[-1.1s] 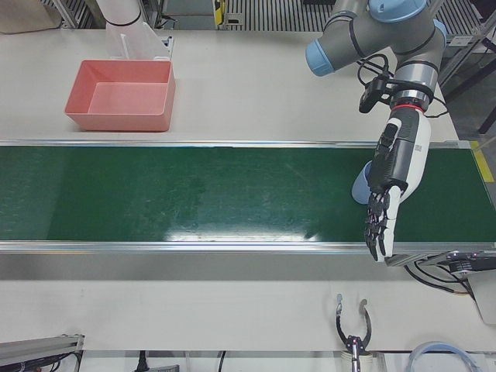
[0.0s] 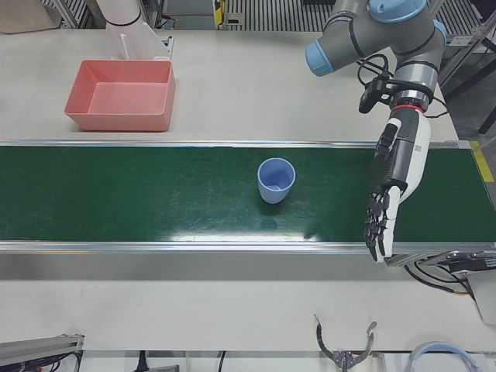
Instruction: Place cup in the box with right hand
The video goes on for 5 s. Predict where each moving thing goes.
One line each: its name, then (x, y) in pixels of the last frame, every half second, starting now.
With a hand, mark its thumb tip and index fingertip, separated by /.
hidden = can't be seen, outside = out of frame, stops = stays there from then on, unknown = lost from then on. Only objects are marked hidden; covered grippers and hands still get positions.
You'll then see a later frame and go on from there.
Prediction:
blue plastic cup: (276, 181) (230, 180) (183, 180) (136, 179) (88, 179) (42, 179) (9, 184) hidden hidden hidden hidden

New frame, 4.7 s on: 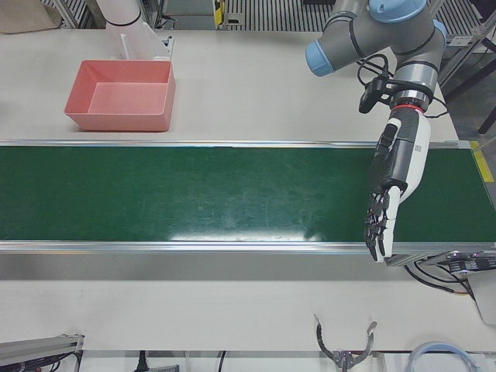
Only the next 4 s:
blue plastic cup: hidden hidden hidden hidden (77, 71) (94, 86) (111, 103) (108, 104) (105, 105)
left robot hand: outside outside outside outside (88, 58)/(94, 81) (87, 47)/(93, 79) (86, 34)/(93, 78) outside outside

